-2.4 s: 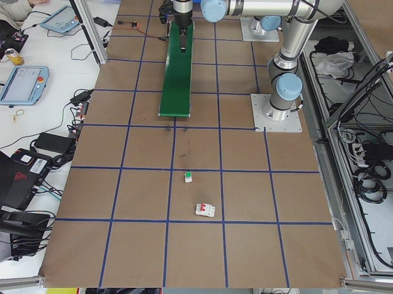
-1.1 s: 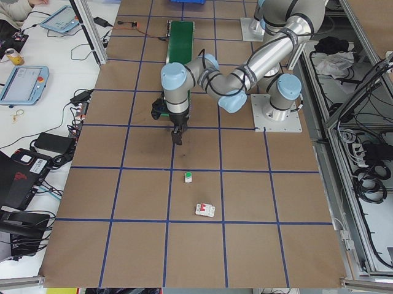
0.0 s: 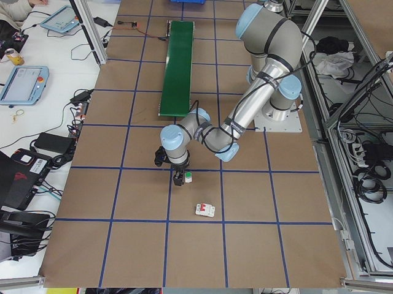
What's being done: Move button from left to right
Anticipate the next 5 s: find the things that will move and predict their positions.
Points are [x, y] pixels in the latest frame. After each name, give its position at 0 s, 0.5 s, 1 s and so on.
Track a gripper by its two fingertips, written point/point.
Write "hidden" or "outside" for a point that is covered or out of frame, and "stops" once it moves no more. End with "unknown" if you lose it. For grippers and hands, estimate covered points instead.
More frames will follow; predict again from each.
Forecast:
white push button with green cap: [188, 177] [188, 177] [188, 177] [188, 177] [186, 166] [181, 131] [176, 99] [171, 94] [169, 93] [170, 98] [171, 100]
robot's left gripper: [181, 183]/[187, 165] [182, 185]/[186, 168] [184, 185]/[187, 173] [188, 180]/[188, 179] [190, 176]/[190, 176] [187, 143]/[187, 143] [176, 97]/[176, 97] [171, 88]/[171, 88] [170, 96]/[170, 96] [171, 102]/[172, 100] [170, 107]/[174, 95]

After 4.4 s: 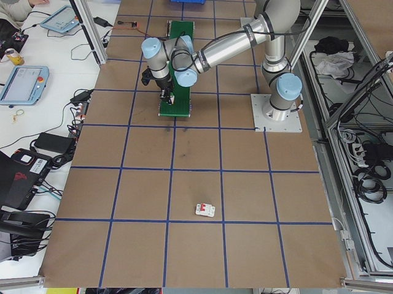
white push button with green cap: [170, 98] [171, 100] [172, 97] [172, 91] [173, 84] [174, 78] [174, 72] [175, 65] [175, 59] [176, 54] [176, 48]
robot's left gripper: [171, 101]/[171, 100] [170, 107]/[174, 95] [169, 103]/[173, 90] [172, 81]/[175, 69] [181, 61]/[183, 48] [185, 57]/[187, 45] stops
robot's right gripper: outside outside outside outside outside [179, 4]/outside [174, 16]/[176, 9] [175, 24]/[176, 18] [175, 26]/[177, 21] stops

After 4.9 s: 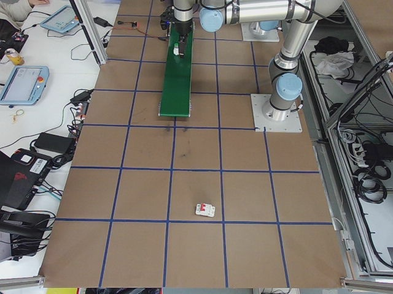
white push button with green cap: [176, 49] [177, 44] [177, 39] [178, 33] hidden hidden hidden hidden hidden hidden hidden
robot's right gripper: [174, 28]/[178, 23] [174, 33]/[179, 28] [173, 38]/[178, 33] [178, 37]/[178, 37] [179, 31]/[179, 31] [174, 1]/[174, 1] outside outside outside outside outside

